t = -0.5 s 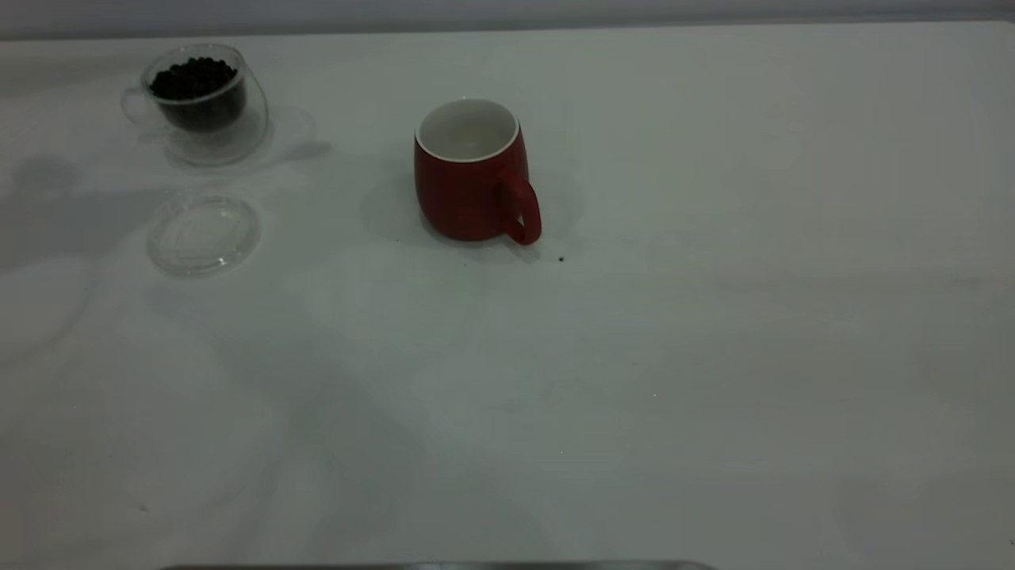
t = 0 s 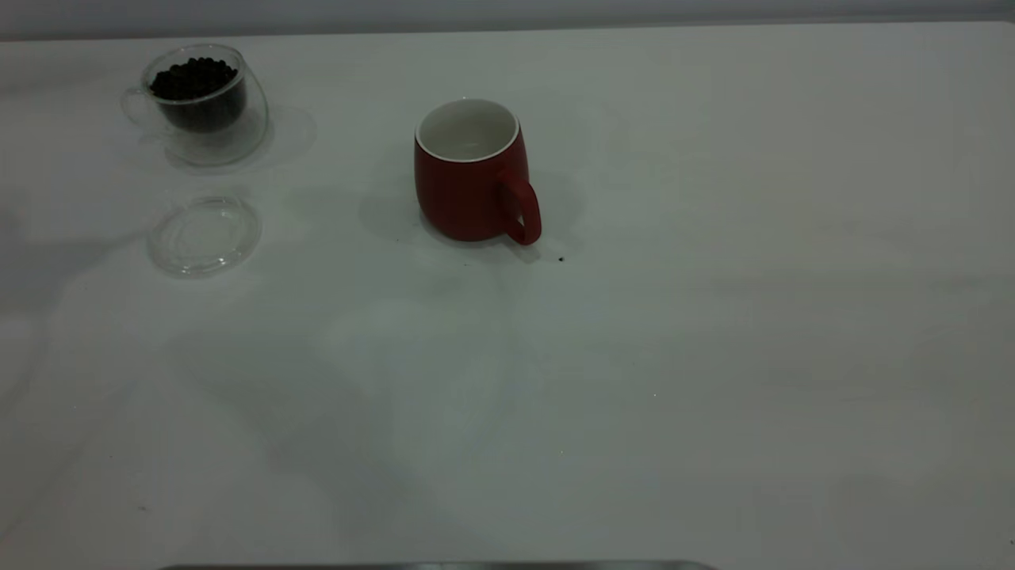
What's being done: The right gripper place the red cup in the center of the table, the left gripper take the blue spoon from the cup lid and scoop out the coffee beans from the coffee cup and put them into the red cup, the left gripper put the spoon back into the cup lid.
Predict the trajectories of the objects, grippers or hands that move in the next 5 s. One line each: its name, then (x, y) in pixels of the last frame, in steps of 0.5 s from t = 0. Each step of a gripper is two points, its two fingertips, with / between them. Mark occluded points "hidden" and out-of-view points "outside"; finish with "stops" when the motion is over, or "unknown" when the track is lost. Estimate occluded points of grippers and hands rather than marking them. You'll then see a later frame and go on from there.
spoon with light blue handle: hidden hidden (87, 201) (102, 240) (122, 247) (136, 236) (140, 233) (142, 233) (147, 221) (151, 236) (152, 245)
robot's left gripper: outside outside outside (28, 274)/(28, 261) (34, 276)/(35, 264) (70, 255)/(71, 243) (70, 255)/(70, 243) (70, 252)/(69, 214) (69, 228)/(62, 185) (73, 276)/(75, 228) (72, 290)/(77, 235)

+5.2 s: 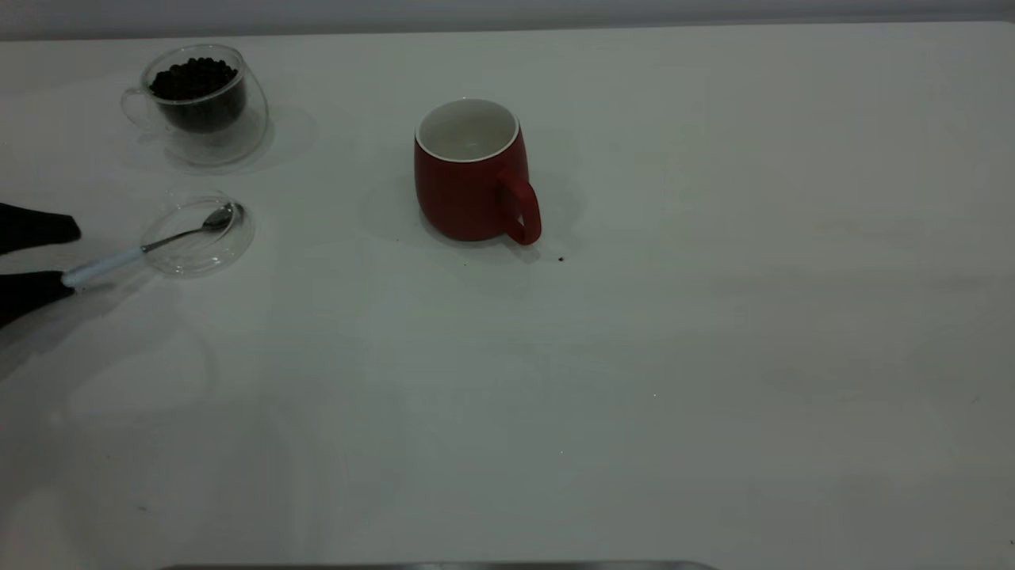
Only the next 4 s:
robot's left gripper: (63, 285)/(67, 229) outside outside outside outside outside outside outside outside

